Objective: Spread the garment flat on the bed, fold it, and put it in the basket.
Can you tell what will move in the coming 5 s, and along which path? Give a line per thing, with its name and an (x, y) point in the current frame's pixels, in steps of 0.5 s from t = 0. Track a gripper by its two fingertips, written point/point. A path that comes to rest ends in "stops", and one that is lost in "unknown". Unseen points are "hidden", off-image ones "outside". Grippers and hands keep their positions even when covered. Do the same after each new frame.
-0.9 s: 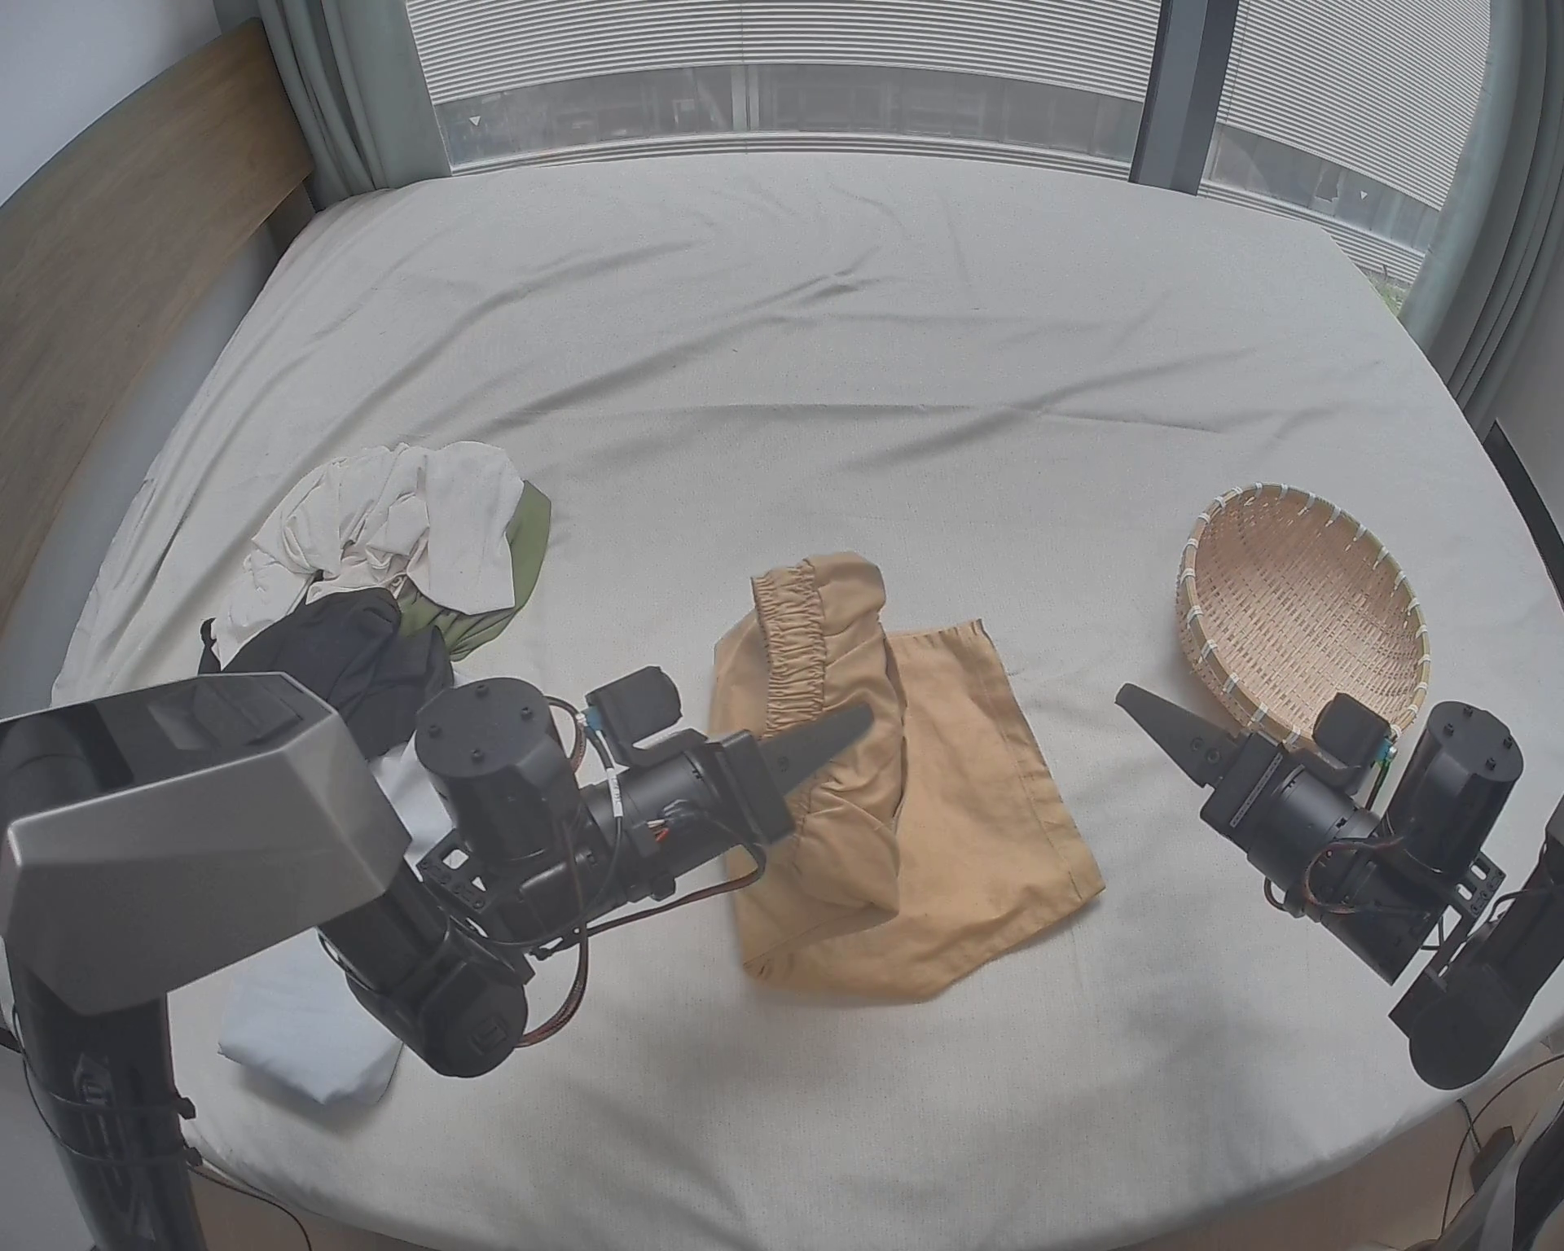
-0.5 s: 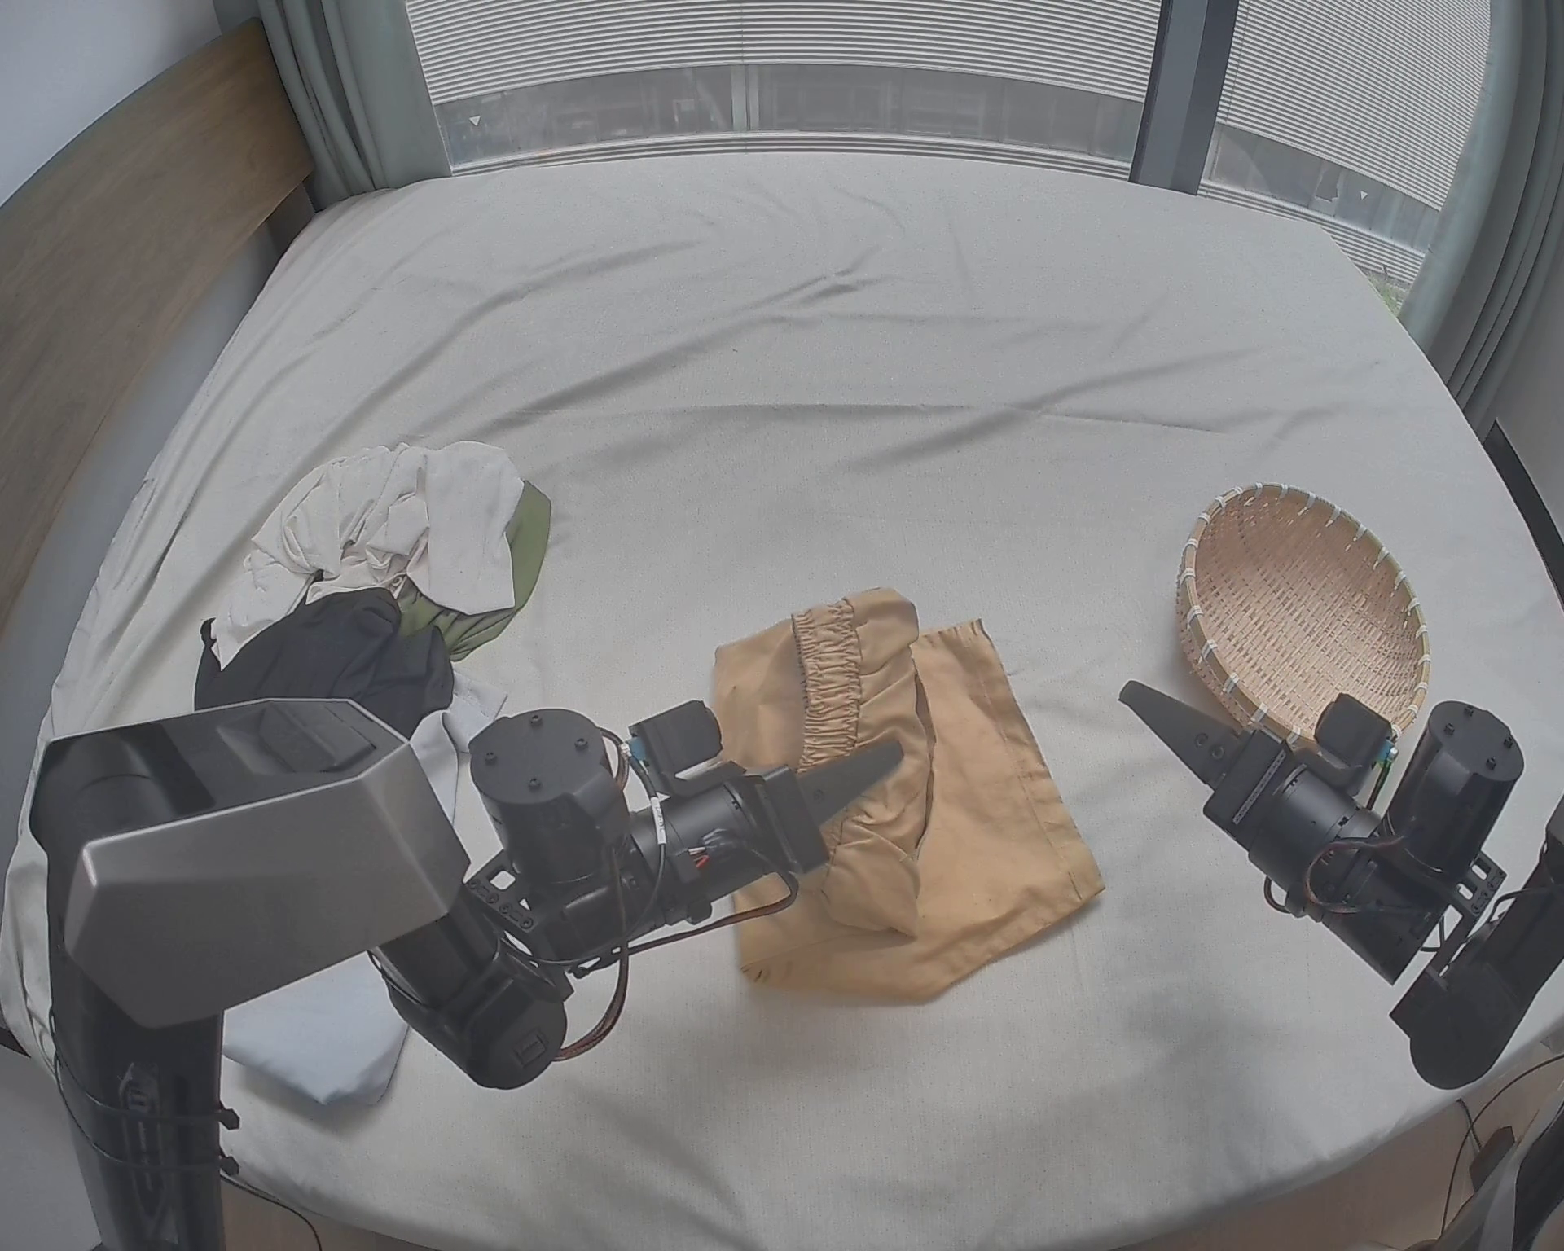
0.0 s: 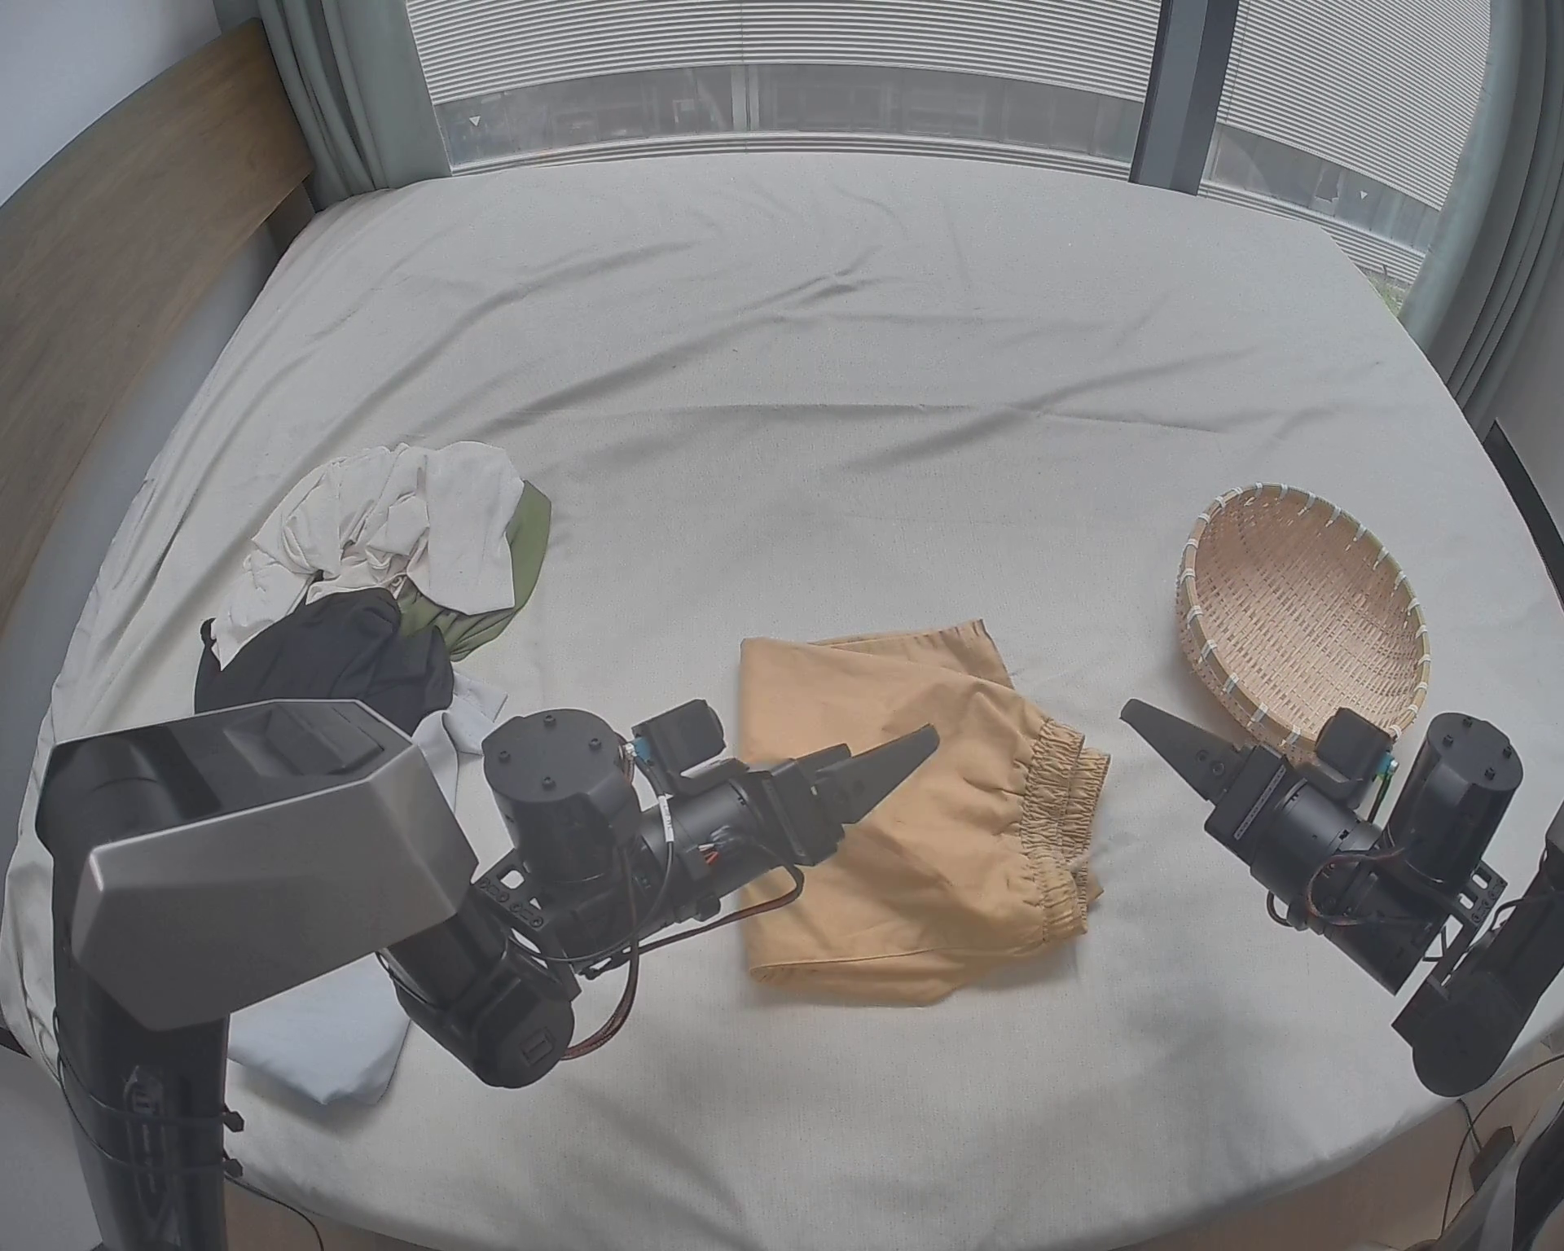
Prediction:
tan shorts: (907, 814) (907, 814) (907, 814) (907, 814) (903, 812) (896, 794) (914, 758) (977, 683) (1057, 583) (1178, 491) (1307, 494)
robot's left gripper: (838, 750)/(923, 738) (671, 815)/(761, 812) (572, 871)/(662, 869) (555, 879)/(646, 875) (541, 891)/(632, 886) (533, 893)/(625, 886) (532, 894)/(625, 888) (532, 894)/(625, 887) (531, 901)/(625, 895) stops
robot's right gripper: (1135, 706)/(1189, 758) (1107, 794)/(1170, 837) (1067, 888)/(1139, 924) (1014, 862)/(1087, 898) (995, 849)/(1027, 864) (990, 812)/(1005, 818) (972, 733)/(987, 739) (961, 615)/(979, 619) (1052, 491)/(1069, 497) (1240, 386)/(1256, 395) (1353, 429)/(1367, 438)

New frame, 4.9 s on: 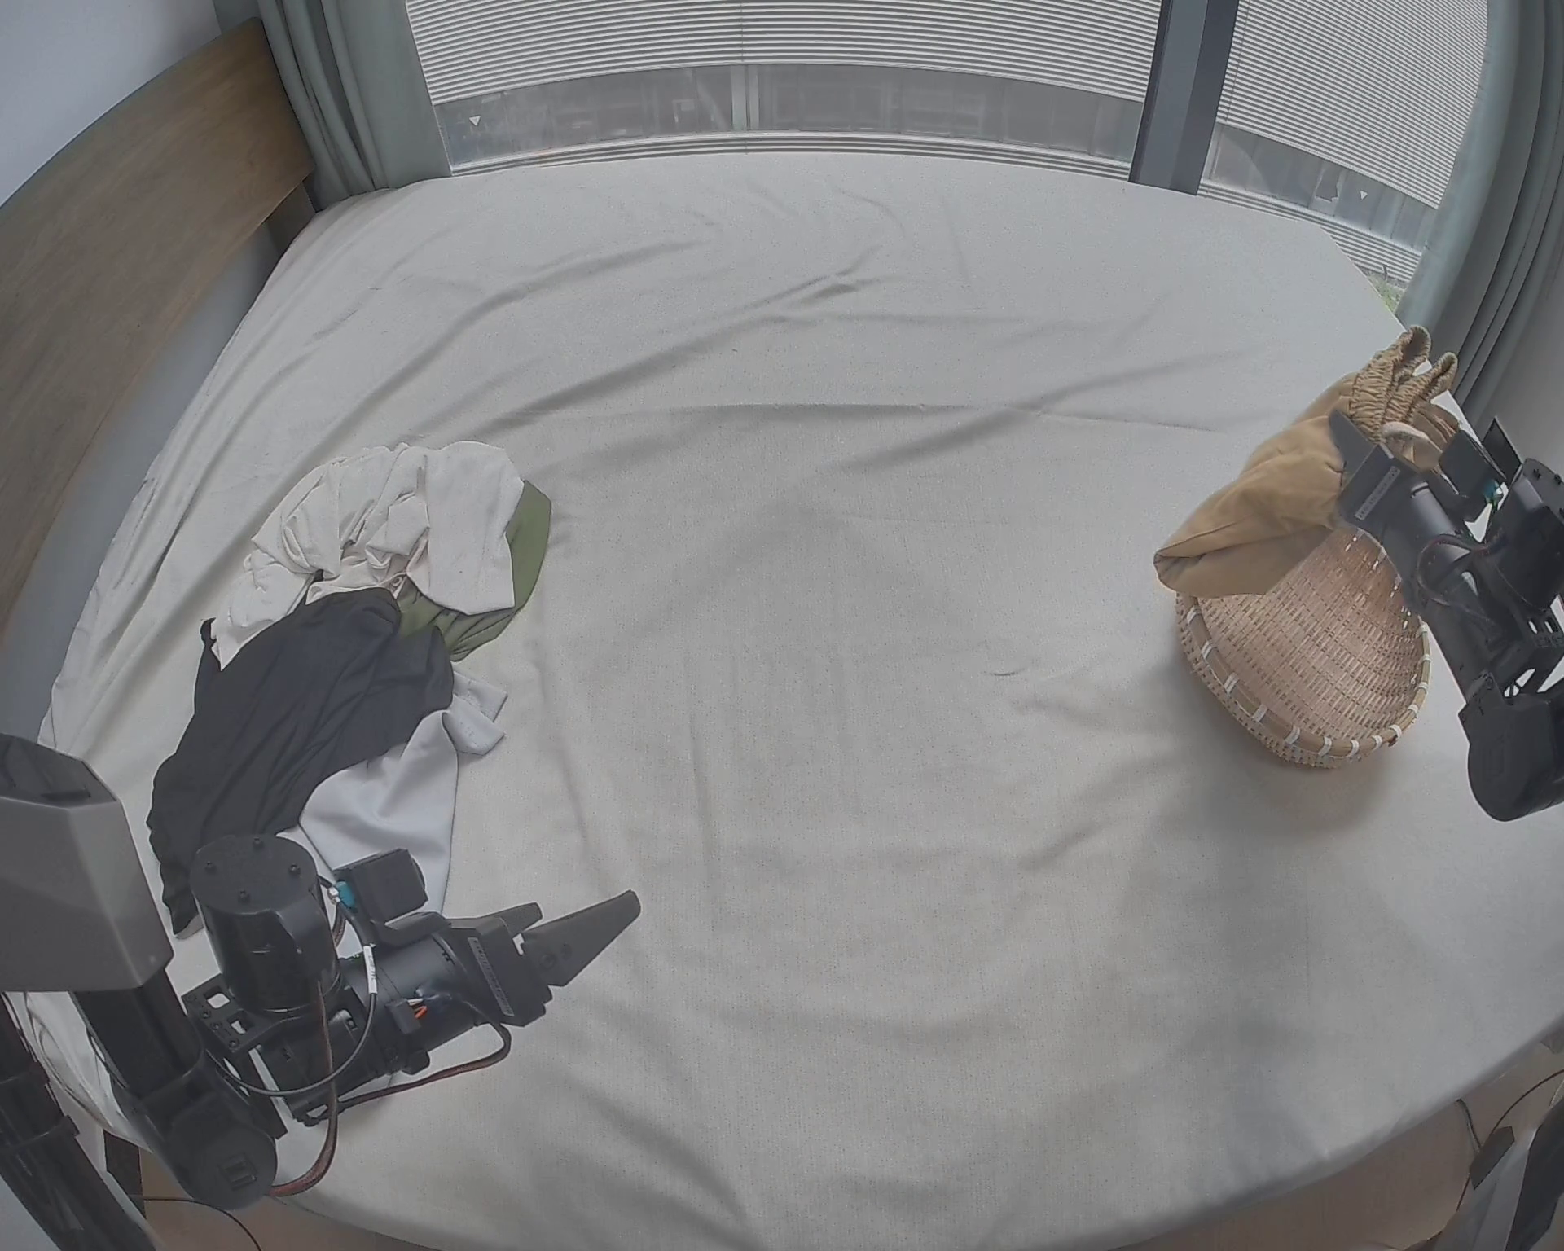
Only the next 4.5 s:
tan shorts: (1307, 479) (1307, 556) (1313, 621) (1320, 634) stops
robot's left gripper: (539, 907)/(633, 902) (538, 910)/(633, 906) (545, 873)/(640, 879) (396, 808)/(458, 893) (201, 925)/(259, 1021) (133, 1041)/(216, 1134) (68, 1038)/(155, 1086) (75, 1051)/(183, 1108) stops
robot's right gripper: (1345, 417)/(1359, 426) (1339, 498)/(1384, 521) (1316, 529)/(1388, 549) (1342, 698)/(1385, 653) (1457, 1001)/(1486, 899) (1490, 1021)/(1554, 960) (1501, 1015)/outside (1484, 1035)/(1562, 985) stops

